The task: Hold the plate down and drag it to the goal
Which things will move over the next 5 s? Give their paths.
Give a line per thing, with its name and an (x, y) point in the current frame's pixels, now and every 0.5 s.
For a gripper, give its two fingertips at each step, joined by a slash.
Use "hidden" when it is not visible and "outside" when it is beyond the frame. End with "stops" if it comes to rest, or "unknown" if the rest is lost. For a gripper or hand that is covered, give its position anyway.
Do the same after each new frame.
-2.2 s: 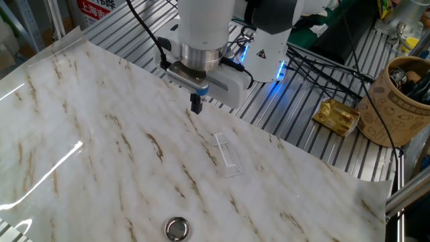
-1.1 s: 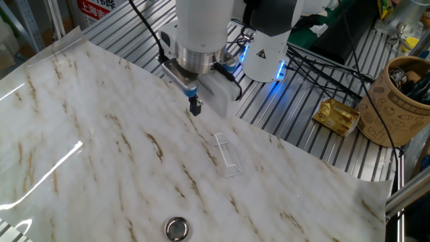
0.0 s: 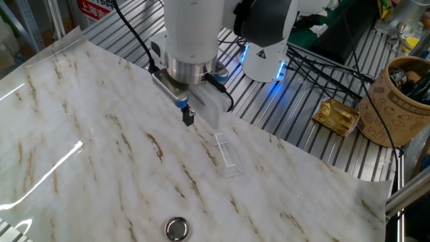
gripper: (187, 122)/(187, 122) (185, 126)/(185, 126) (182, 130)/(182, 130) (182, 129)/(182, 129) (183, 136)/(183, 136) (186, 151)/(186, 151) (187, 165)/(187, 165) (186, 175)/(186, 175) (184, 178)/(184, 178) (183, 195)/(183, 195) (183, 206)/(183, 206)

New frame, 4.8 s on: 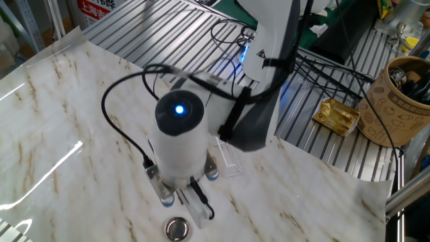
gripper: (183, 200)/(183, 200) (183, 210)/(183, 210) (183, 212)/(183, 212) (183, 212)/(183, 212) (183, 212)/(183, 212) (181, 220)/(181, 220) (180, 228)/(180, 228) (177, 231)/(177, 231) (178, 230)/(178, 230) (180, 228)/(180, 228) (181, 226)/(181, 226)

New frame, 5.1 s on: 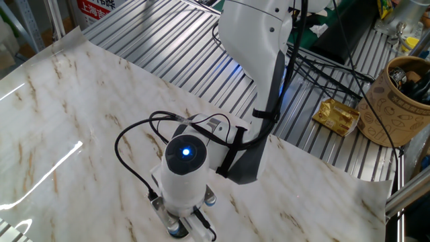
small round metal plate: (179, 227) (181, 222) (183, 216) (185, 208) (186, 203) (186, 199) (187, 195) (187, 193) (187, 193) (188, 192) (189, 188)
gripper: (182, 225)/(182, 225) (183, 220)/(183, 220) (186, 211)/(186, 211) (187, 206)/(187, 206) (188, 201)/(188, 201) (188, 196)/(188, 196) (189, 190)/(189, 190) stops

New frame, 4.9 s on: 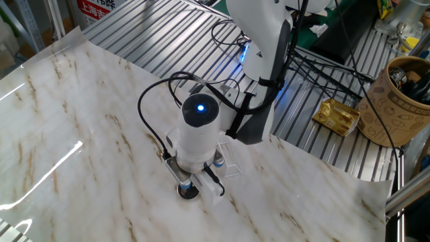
small round metal plate: (188, 189) (192, 186) (194, 180) (195, 177) (196, 173) (197, 169) (196, 169) (193, 172) (193, 172) hidden hidden
gripper: (191, 189)/(191, 189) (193, 186)/(193, 186) (197, 180)/(197, 180) (199, 177)/(199, 177) (199, 175)/(199, 175) (202, 167)/(202, 167) (201, 166)/(201, 166) (199, 165)/(199, 165) (192, 171)/(192, 171) (182, 178)/(182, 178) (180, 182)/(180, 182)

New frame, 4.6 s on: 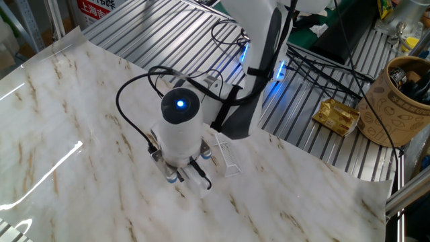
gripper: (181, 179)/(181, 179) (180, 182)/(180, 182) (180, 182)/(180, 182) (181, 180)/(181, 180) (184, 178)/(184, 178) (191, 173)/(191, 173) (194, 170)/(194, 170) (201, 165)/(201, 165) (204, 163)/(204, 163) (207, 161)/(207, 161) (208, 160)/(208, 160)

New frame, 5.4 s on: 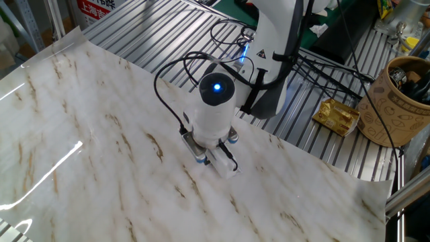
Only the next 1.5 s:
gripper: (207, 161)/(207, 161) (201, 163)/(201, 163) (195, 158)/(195, 158) (195, 152)/(195, 152)

